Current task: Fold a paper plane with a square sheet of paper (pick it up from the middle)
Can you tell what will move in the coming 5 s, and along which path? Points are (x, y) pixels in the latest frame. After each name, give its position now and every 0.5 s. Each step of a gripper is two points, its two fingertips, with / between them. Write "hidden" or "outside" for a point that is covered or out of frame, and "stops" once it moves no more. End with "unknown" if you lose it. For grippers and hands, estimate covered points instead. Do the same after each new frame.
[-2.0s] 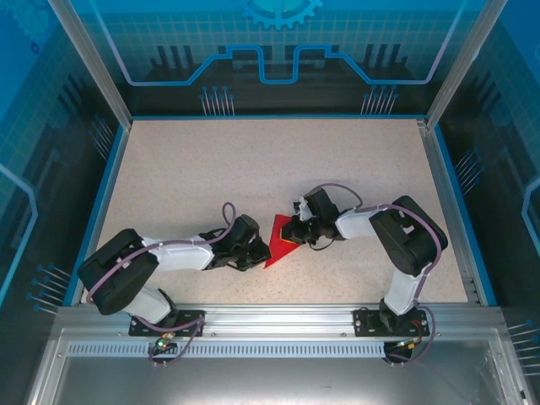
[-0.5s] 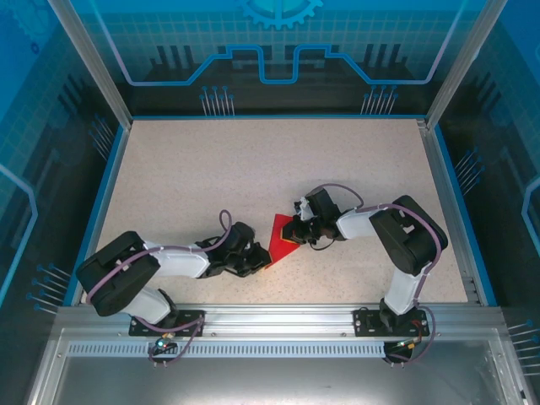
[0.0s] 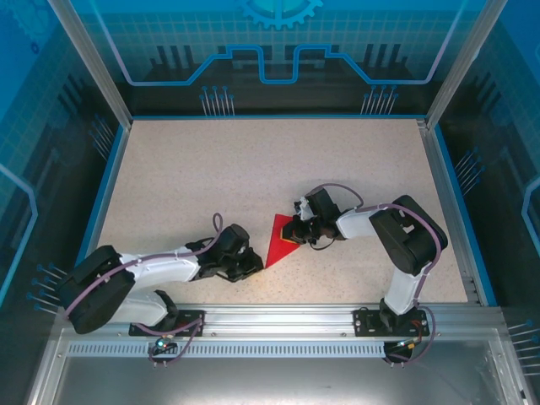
robot's left gripper: (259, 270)/(262, 268) (277, 251)/(278, 251) (276, 253)/(278, 252) (275, 253)/(276, 253) (274, 254)/(275, 253) (271, 237)/(279, 234) (263, 241)/(273, 239) (264, 244)/(273, 243) stops
robot's right gripper: (282, 237)/(282, 237) (282, 237)/(282, 237) (279, 234)/(280, 235) (285, 229)/(286, 229) (294, 209)/(295, 210) (302, 215)/(311, 218) (295, 238)/(304, 242) (292, 241)/(300, 245) (291, 241)/(298, 245) (289, 238)/(296, 242) (285, 234)/(293, 239)

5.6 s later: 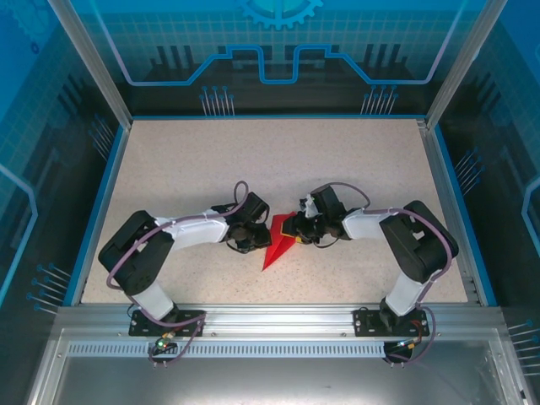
red folded paper: (280, 237) (281, 234) (302, 228) (305, 230) (289, 238) (285, 240) stops
robot's left gripper: (262, 245)/(267, 244) (257, 240)/(263, 238) (241, 239)/(248, 237) (222, 239)/(230, 235) (208, 242)/(219, 236) (222, 247)/(234, 241) (236, 246)/(247, 241) (239, 247)/(250, 242) (242, 245)/(252, 240) (246, 245)/(256, 240) (252, 245)/(262, 240)
robot's right gripper: (281, 232)/(288, 236) (281, 230)/(283, 231) (293, 213)/(293, 213) (323, 215)/(324, 214) (266, 235)/(282, 227) (288, 223)/(303, 224) (282, 225)/(287, 225) (288, 225)/(290, 227) (297, 217)/(300, 218) (285, 243)/(285, 243) (291, 243)/(291, 243)

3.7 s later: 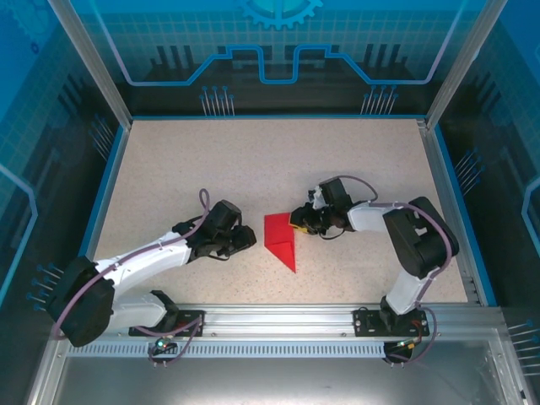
robot's left gripper: (242, 244)/(252, 240) (244, 245)/(254, 240) (249, 245)/(259, 240) (255, 244)/(265, 239) (261, 245)/(273, 239) (269, 243)/(277, 239) (276, 240)/(279, 238) (277, 239)/(280, 238) stops
robot's right gripper: (290, 222)/(294, 226) (290, 232)/(291, 232) (285, 245)/(285, 245) (295, 248)/(295, 248) (294, 247)/(294, 247) (295, 247)/(295, 247) (294, 238)/(297, 239) (292, 247)/(293, 247) (292, 248)/(293, 248) (291, 242)/(296, 241) (290, 254)/(298, 250)

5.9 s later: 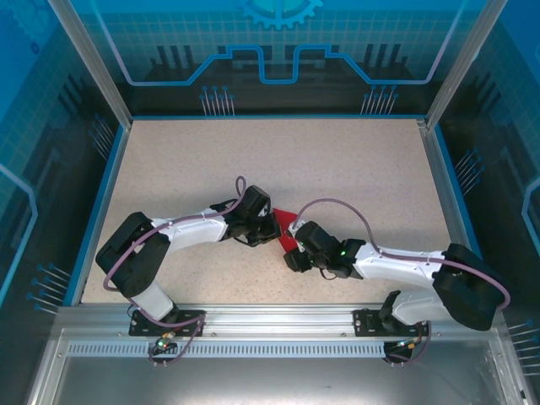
robot's left gripper: (279, 236)/(279, 236) (278, 237)/(279, 237) (278, 238)/(278, 238) (278, 238)/(278, 238) (263, 235)/(274, 230) (244, 237)/(260, 227) (267, 233)/(276, 228) (273, 232)/(275, 231) (275, 233)/(276, 233) (272, 227)/(273, 226) (271, 233)/(271, 232)
robot's right gripper: (288, 256)/(299, 249) (284, 257)/(292, 251) (286, 257)/(293, 250) (289, 254)/(291, 253) (285, 250)/(285, 250) (279, 255)/(279, 255) (281, 255)/(283, 253) (283, 255)/(291, 249) (289, 258)/(302, 248) (295, 252)/(308, 243) (280, 257)/(292, 245)

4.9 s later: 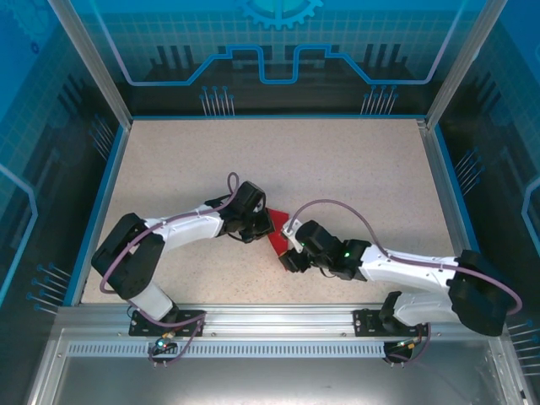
robot's left gripper: (271, 232)/(271, 232) (271, 234)/(271, 234) (270, 234)/(271, 234) (270, 234)/(271, 234) (262, 236)/(270, 232) (249, 228)/(264, 221) (256, 235)/(274, 226) (272, 229)/(277, 226) stops
robot's right gripper: (283, 255)/(295, 243) (269, 260)/(279, 248) (271, 255)/(275, 250) (272, 252)/(274, 250) (271, 249)/(271, 249) (285, 248)/(285, 248) (283, 247)/(283, 247) (285, 247)/(287, 246) (282, 255)/(289, 248) (290, 259)/(291, 257) (289, 258)/(291, 257)

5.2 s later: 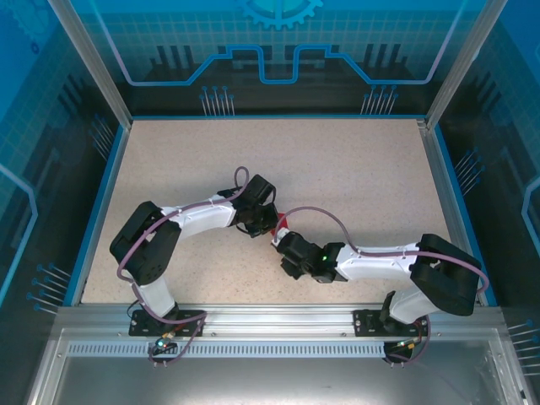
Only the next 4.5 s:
robot's left gripper: (275, 227)/(275, 227) (274, 229)/(274, 228) (274, 229)/(274, 229) (274, 229)/(274, 229) (272, 230)/(276, 228) (257, 224)/(275, 215) (259, 227)/(269, 222) (276, 228)/(283, 224) (282, 227)/(290, 223) (285, 226)/(293, 223)
robot's right gripper: (288, 258)/(290, 255) (285, 254)/(287, 252) (285, 254)/(287, 252) (285, 253)/(288, 251) (287, 251)/(287, 251) (285, 246)/(285, 246) (287, 246)/(287, 246) (291, 246)/(291, 246) (292, 241)/(292, 241) (292, 241)/(292, 241)

